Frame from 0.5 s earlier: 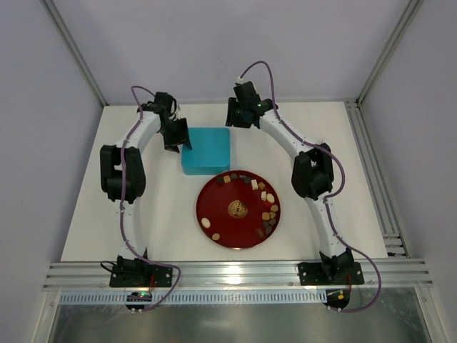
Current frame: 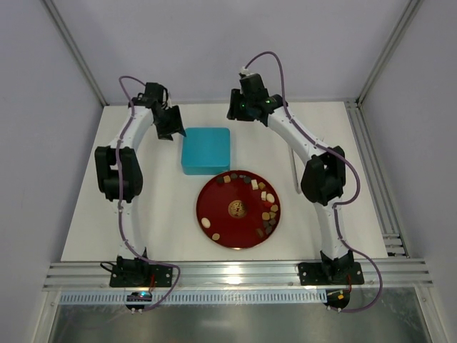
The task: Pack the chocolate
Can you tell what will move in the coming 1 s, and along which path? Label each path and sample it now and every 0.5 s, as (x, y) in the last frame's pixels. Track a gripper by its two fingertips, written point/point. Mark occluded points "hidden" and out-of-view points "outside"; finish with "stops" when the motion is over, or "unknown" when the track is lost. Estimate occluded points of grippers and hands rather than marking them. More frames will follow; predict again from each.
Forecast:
robot's left gripper: (175, 139)/(186, 135) (182, 135)/(192, 132) (179, 129)/(189, 125)
robot's right gripper: (227, 116)/(237, 116) (230, 126)/(239, 127) (231, 119)/(242, 120)

